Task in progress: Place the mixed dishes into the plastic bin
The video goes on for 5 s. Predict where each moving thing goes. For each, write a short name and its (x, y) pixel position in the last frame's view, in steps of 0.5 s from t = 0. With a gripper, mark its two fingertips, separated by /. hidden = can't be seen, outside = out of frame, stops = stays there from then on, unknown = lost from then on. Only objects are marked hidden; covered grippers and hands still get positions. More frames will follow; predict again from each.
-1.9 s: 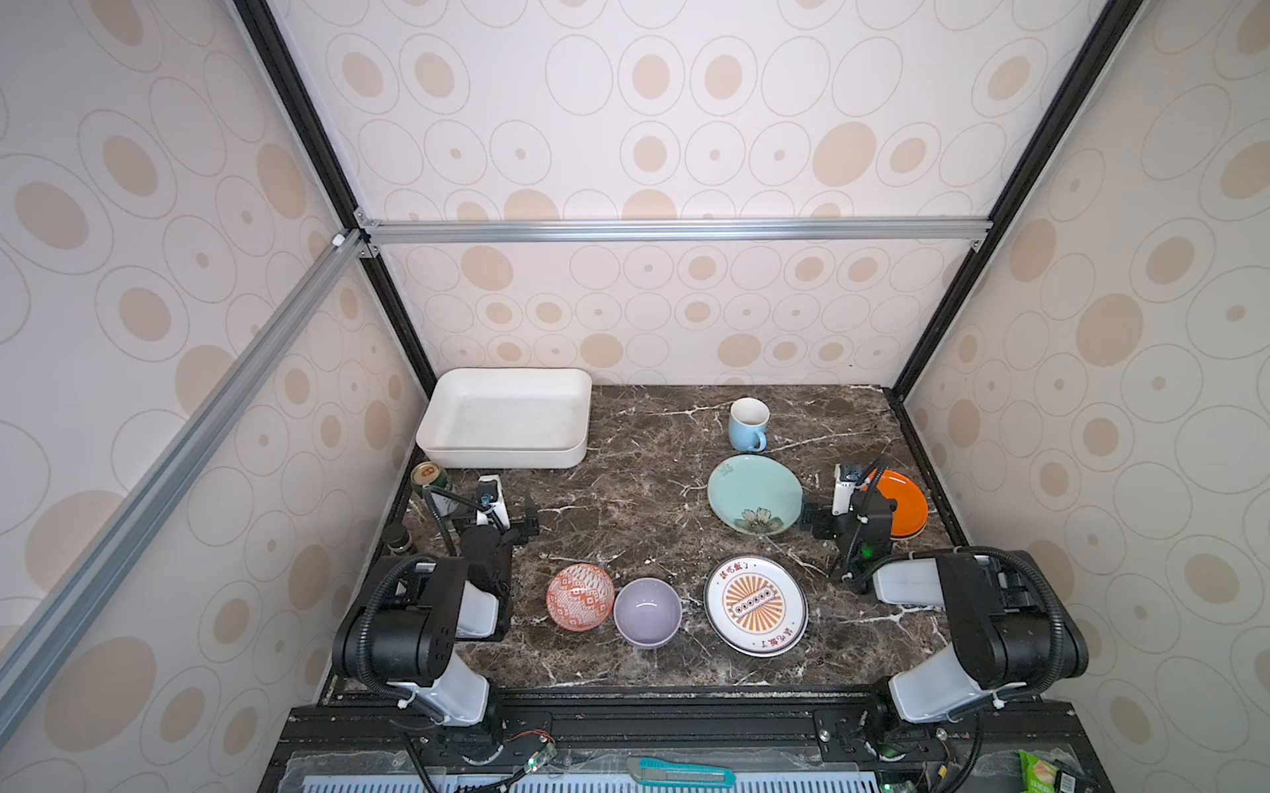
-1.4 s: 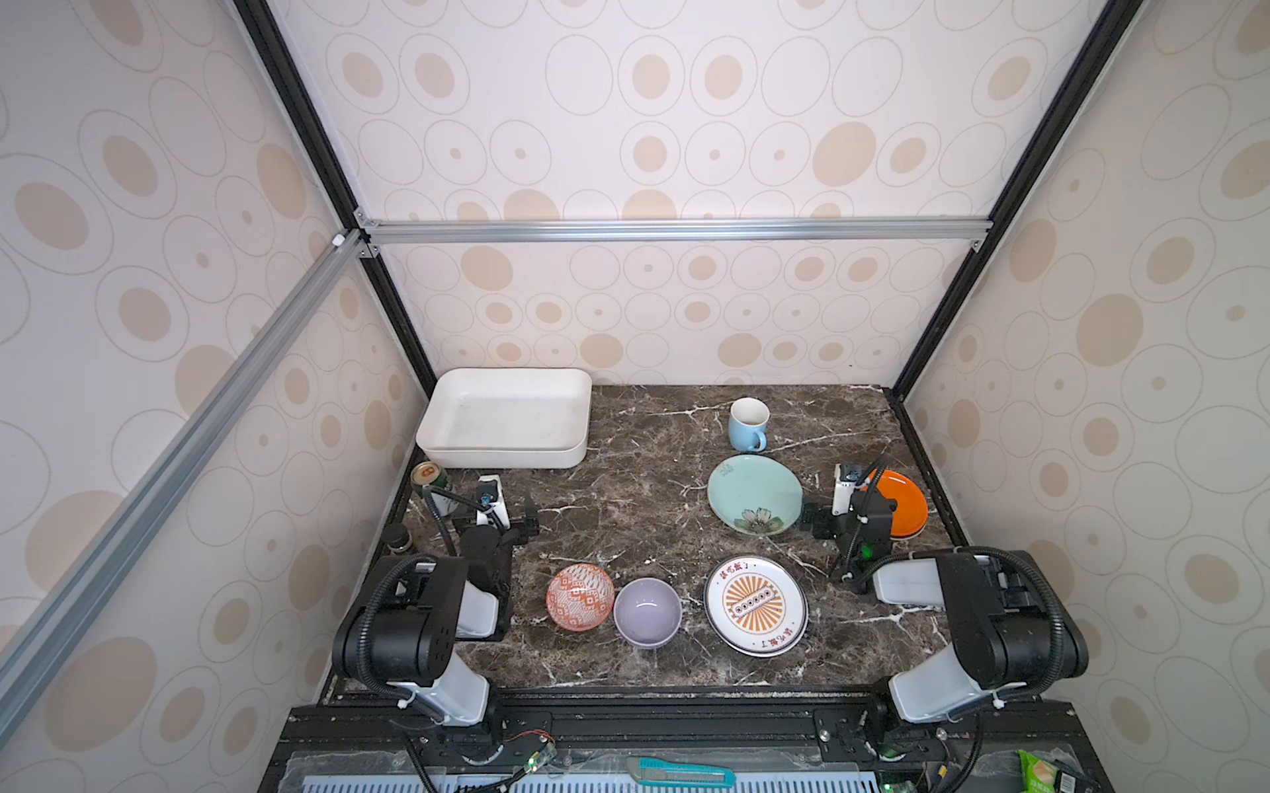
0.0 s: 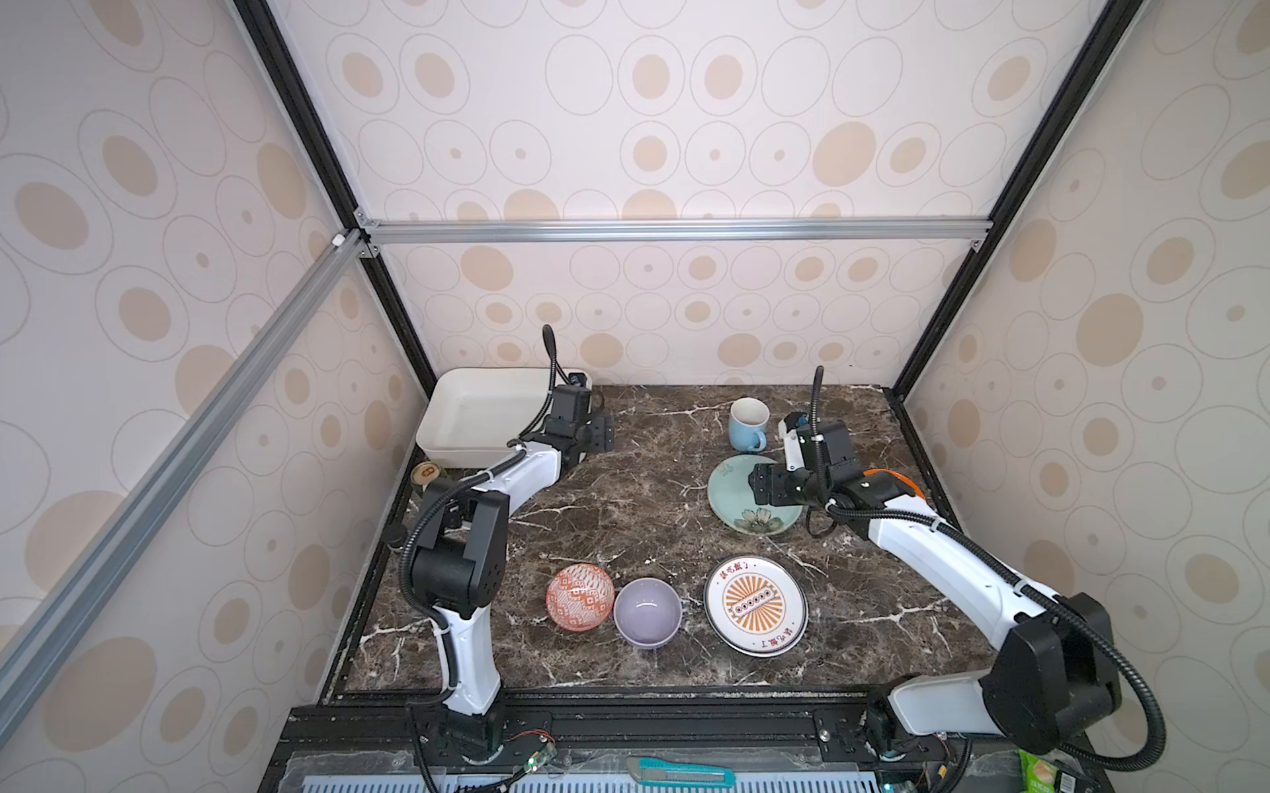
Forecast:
white plastic bin: (504, 418) (504, 418) (520, 425) (557, 436) (583, 442) (602, 446) (607, 446) (607, 446) (613, 458) (621, 480) (621, 490)
robot's left gripper: (567, 425)/(607, 425) (575, 437)/(604, 439) (602, 438)/(606, 439) (644, 453)/(647, 454) (692, 462)/(701, 463) (650, 445)/(685, 451) (507, 446)/(545, 443) (501, 468)/(536, 466) (516, 473)/(522, 473) (517, 491)/(519, 491) (517, 515)/(523, 514)
robot's right gripper: (751, 477)/(791, 475) (753, 488)/(793, 486) (753, 491)/(793, 489) (767, 505)/(808, 504) (779, 520)/(821, 521) (774, 522)/(816, 523) (736, 508)/(777, 506) stops

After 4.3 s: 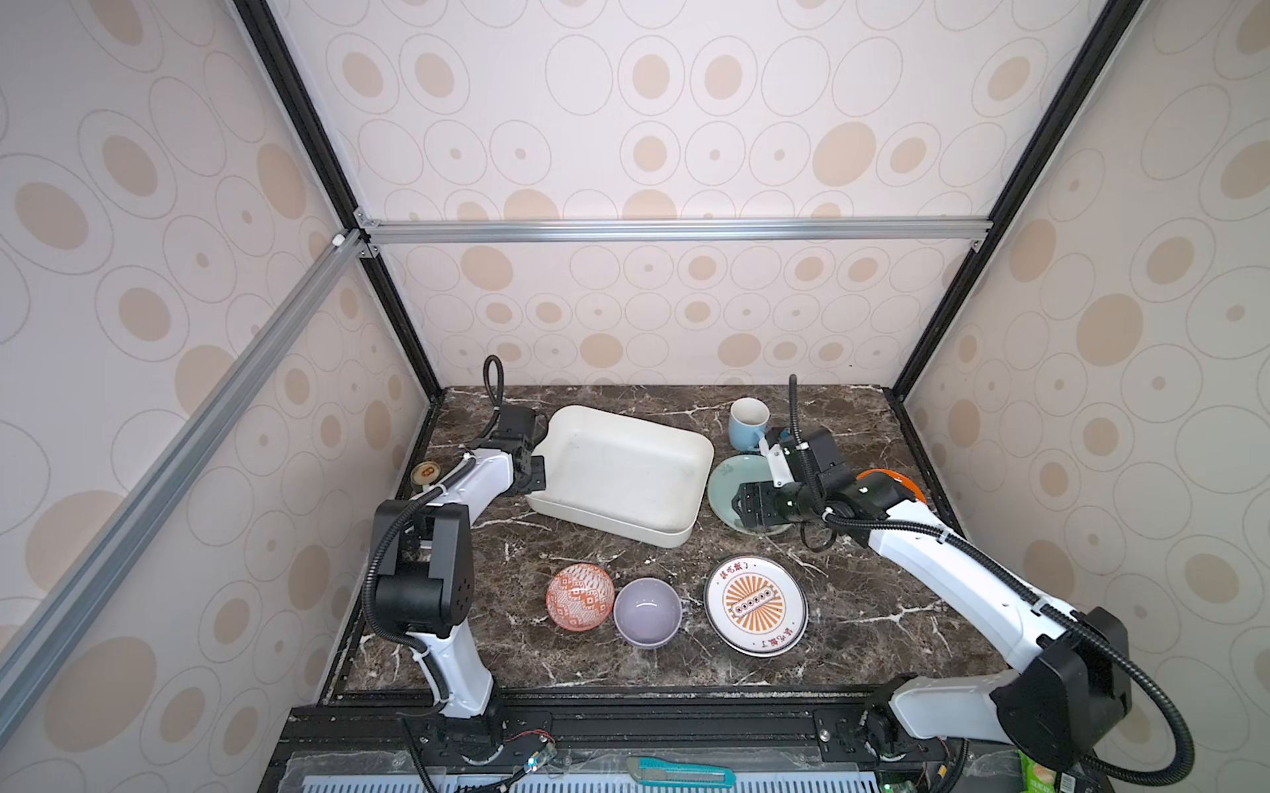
purple bowl: (647, 613) (647, 613) (647, 613) (647, 613) (647, 613) (647, 613) (647, 613) (647, 613) (649, 613) (650, 600) (648, 562)
robot's left gripper: (518, 482)/(521, 482) (517, 509)/(521, 508) (519, 521)/(524, 519) (522, 522)/(552, 512) (557, 526)/(607, 526) (552, 536)/(603, 539) (549, 520)/(602, 525) (545, 519)/(599, 526) (544, 516)/(598, 523) (543, 514)/(597, 520) (535, 506)/(589, 510)
robot's right gripper: (733, 503)/(774, 499) (736, 507)/(777, 503) (737, 514)/(777, 511) (733, 533)/(772, 527) (697, 595)/(730, 583) (668, 607)/(695, 598) (662, 606)/(686, 598) (665, 604)/(680, 599) (671, 603)/(675, 602) (678, 605)/(680, 605) (685, 603)/(687, 602)

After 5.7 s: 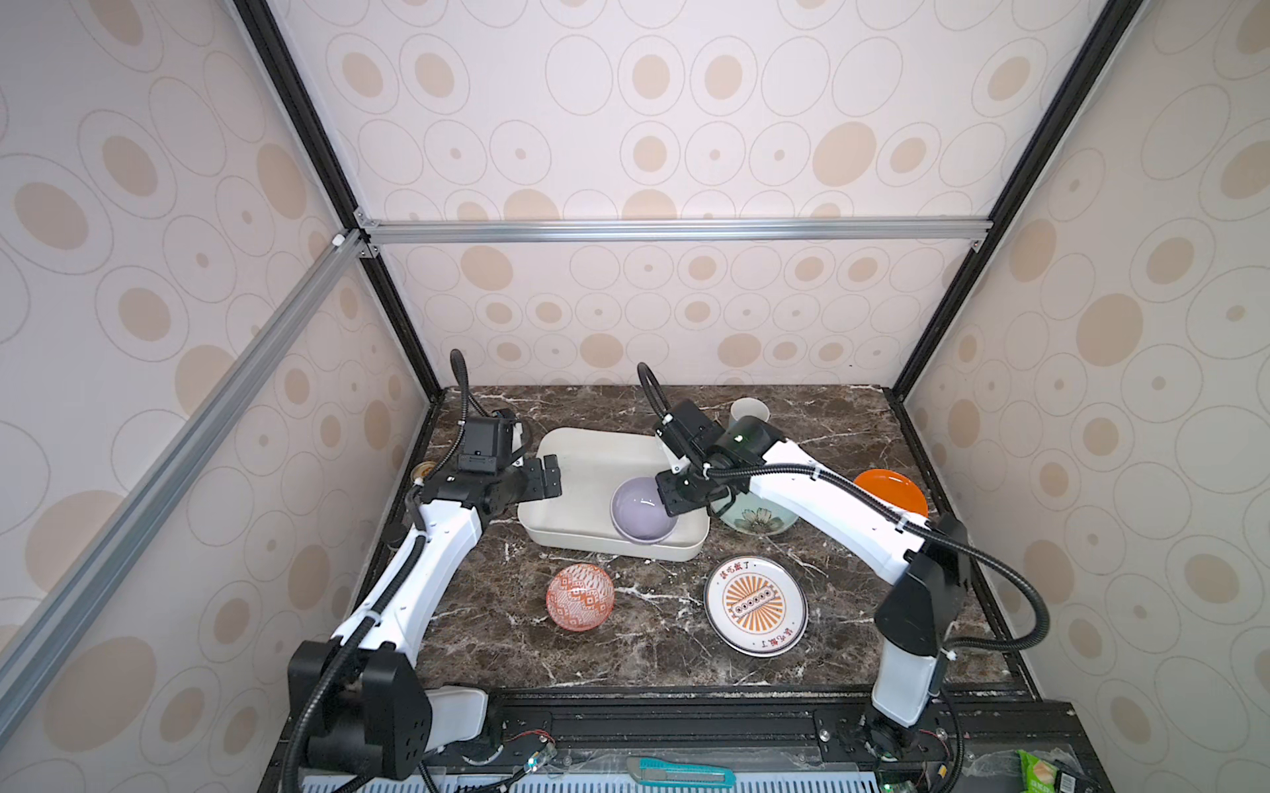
purple bowl: (645, 510) (643, 489) (628, 471) (622, 476) (621, 478) (621, 478) (617, 475) (590, 467) (572, 462) stops
robot's left gripper: (507, 481)/(557, 474) (507, 472)/(553, 463) (519, 482)/(561, 470) (523, 477)/(564, 466) (568, 456)/(608, 452) (586, 482)/(618, 481) (595, 476)/(598, 476) (559, 469)/(561, 468) (541, 463)/(558, 460) (533, 439)/(565, 432) (536, 545)/(571, 538)
robot's right gripper: (669, 500)/(670, 500) (665, 470)/(666, 469) (649, 464)/(650, 464) (637, 471)/(644, 470) (636, 466)/(655, 463) (677, 477)/(702, 473) (693, 482)/(719, 478) (702, 482)/(727, 478) (702, 484)/(728, 479) (701, 492)/(746, 484) (681, 556)/(726, 538)

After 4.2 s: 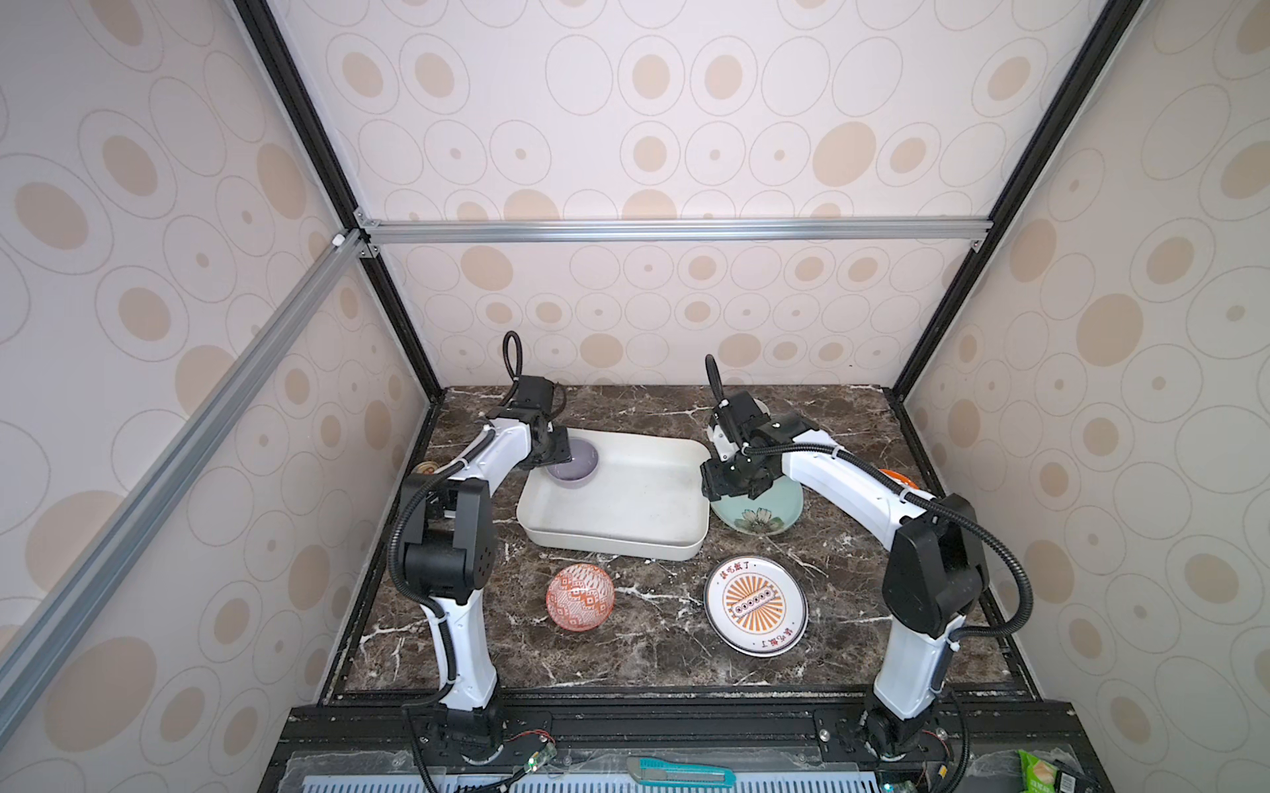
red patterned bowl: (579, 597) (579, 597) (579, 597) (579, 597) (589, 597) (598, 589) (611, 543) (589, 471) (577, 445) stops
robot's left gripper: (540, 457)/(564, 453) (548, 482)/(582, 477) (532, 580)/(566, 572) (546, 604)/(578, 596) (558, 612)/(569, 609) (567, 605)/(571, 604) (575, 558)/(579, 557) (569, 474)/(573, 473) (552, 445)/(555, 444) (552, 457)/(559, 455) (548, 461)/(565, 455)
robot's right gripper: (703, 489)/(731, 484) (689, 513)/(735, 500) (687, 567)/(731, 547) (697, 568)/(742, 548) (710, 555)/(756, 539) (715, 553)/(761, 537) (714, 549)/(759, 532) (730, 532)/(778, 516) (742, 527)/(791, 514) stops

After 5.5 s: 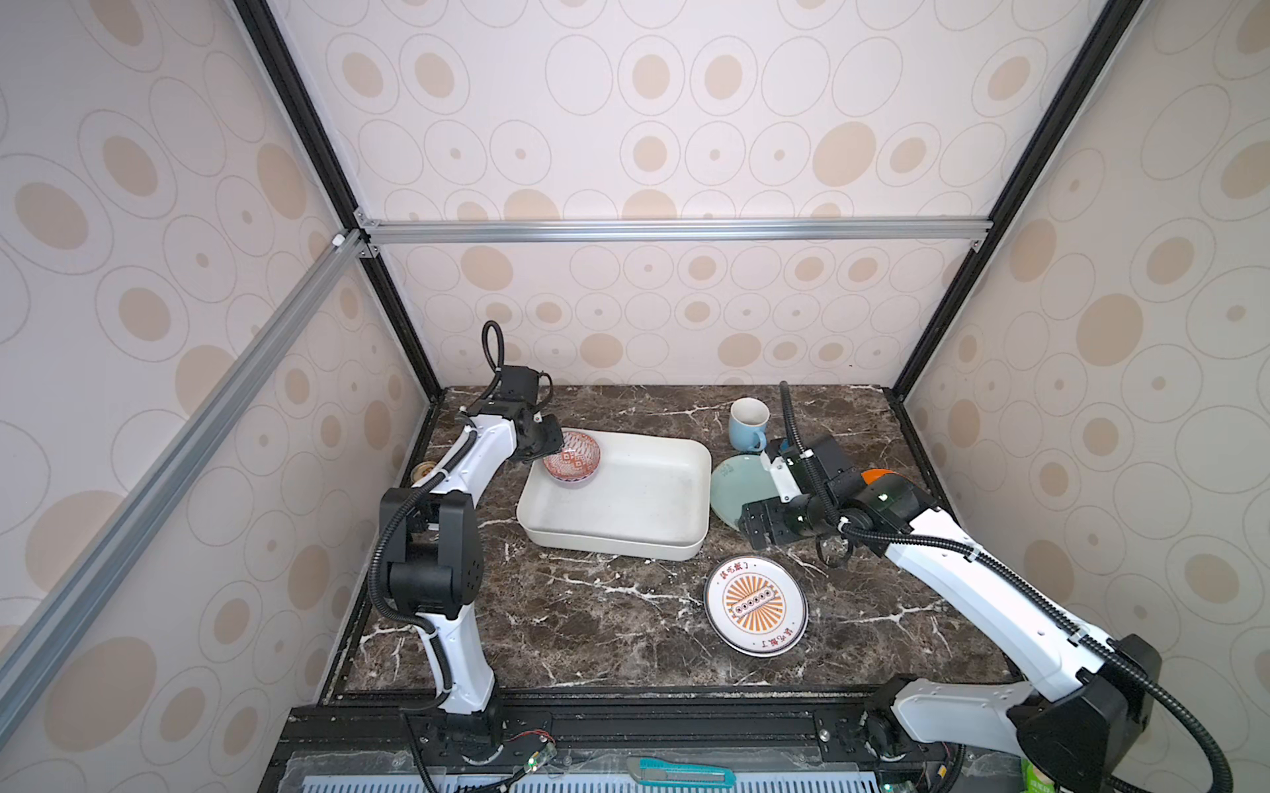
robot's left gripper: (542, 449)/(557, 444) (548, 462)/(574, 454) (610, 505)/(642, 504) (623, 545)/(649, 547) (642, 545)/(663, 547) (652, 531)/(677, 533) (709, 427)/(738, 429) (716, 440)/(743, 439) (724, 433)/(752, 430) (692, 427)/(727, 429) (686, 442)/(720, 447)
robot's right gripper: (739, 523)/(788, 512) (742, 525)/(791, 513) (761, 556)/(811, 549) (773, 548)/(815, 554) (778, 531)/(811, 549) (776, 513)/(809, 531) (786, 505)/(823, 522) (789, 520)/(827, 535) (794, 523)/(826, 534) (792, 513)/(822, 525) (786, 465)/(816, 478)

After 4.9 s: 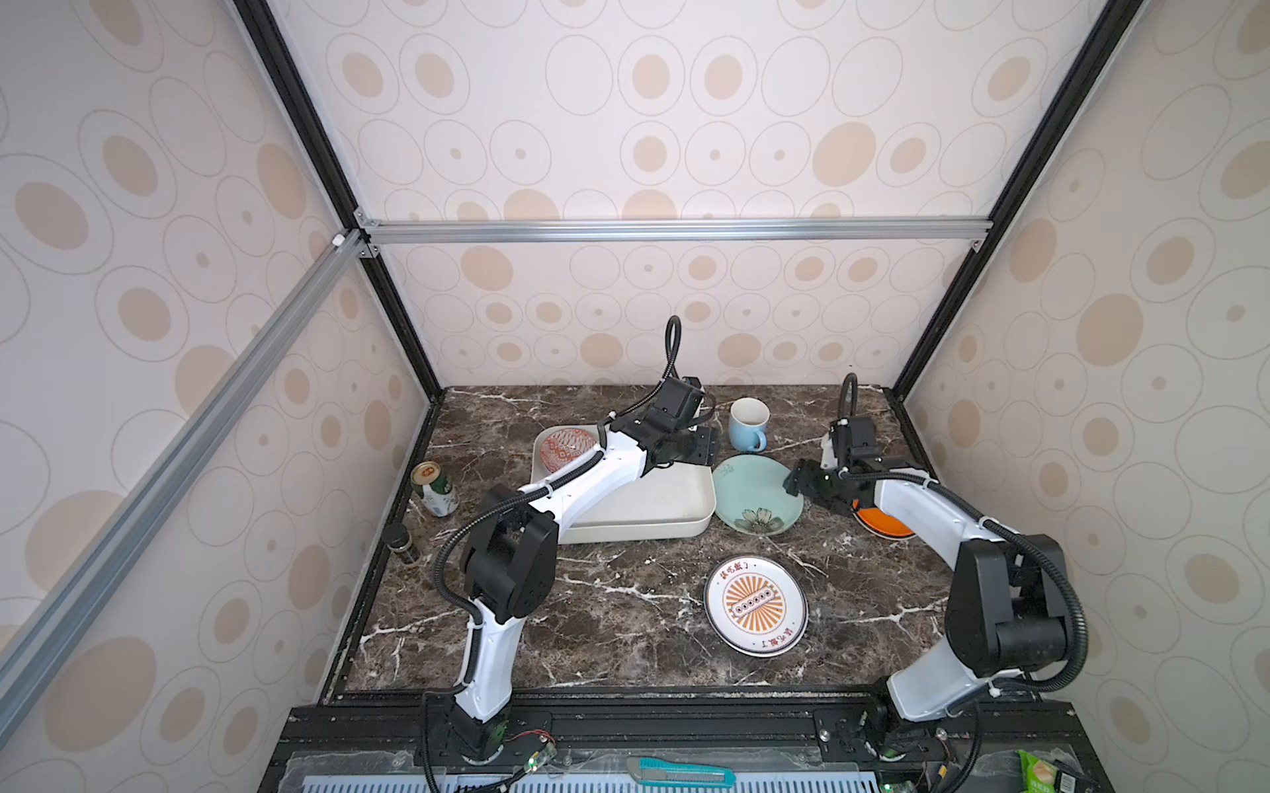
robot's left gripper: (686, 442)/(720, 447) (686, 450)/(719, 455) (686, 451)/(718, 457) (685, 454)/(716, 461) (684, 456)/(715, 463) (684, 459)/(714, 465) (682, 464)/(712, 470) (681, 468)/(710, 475) (681, 462)/(711, 467) (693, 441)/(723, 446) (704, 466)/(735, 473)
robot's right gripper: (787, 483)/(817, 496) (765, 462)/(789, 470) (752, 442)/(776, 447) (745, 435)/(765, 438) (749, 439)/(762, 440) (753, 440)/(761, 441) (761, 443)/(769, 443) (761, 444)/(769, 444) (755, 442)/(772, 442) (754, 436)/(772, 436) (776, 462)/(799, 465)

